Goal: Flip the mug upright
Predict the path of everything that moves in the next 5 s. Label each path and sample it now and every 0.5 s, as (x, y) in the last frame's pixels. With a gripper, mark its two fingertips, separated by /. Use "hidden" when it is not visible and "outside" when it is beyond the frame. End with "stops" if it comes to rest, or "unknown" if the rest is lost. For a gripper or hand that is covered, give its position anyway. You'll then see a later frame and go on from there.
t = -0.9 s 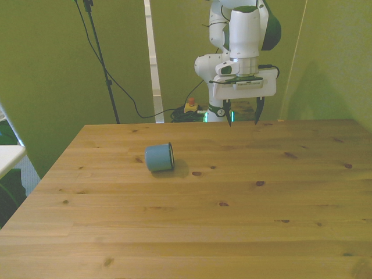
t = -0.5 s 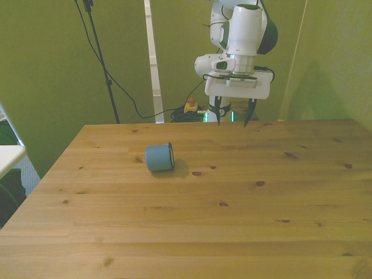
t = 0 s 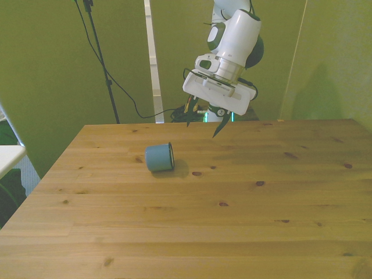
blue enamel mug: (160, 157) (160, 157) (160, 157) (160, 157) (160, 157) (160, 157) (159, 157) (156, 155) (156, 154) (187, 153) (214, 167)
gripper: (189, 125)/(212, 136) (175, 130)/(196, 144) (168, 131)/(186, 148) (159, 127)/(173, 148) (153, 128)/(165, 150) (149, 129)/(160, 151) (151, 133)/(159, 149) (153, 136)/(157, 146) (156, 140)/(157, 140) (180, 137)/(180, 137) (205, 156)/(205, 156)

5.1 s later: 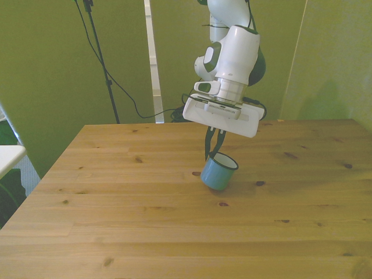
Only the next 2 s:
blue enamel mug: (219, 171) (236, 173) stops
gripper: (208, 159)/(208, 159) (220, 166)/(220, 166) (219, 168)/(219, 168) (216, 167)/(221, 167) (214, 142)/(234, 143)

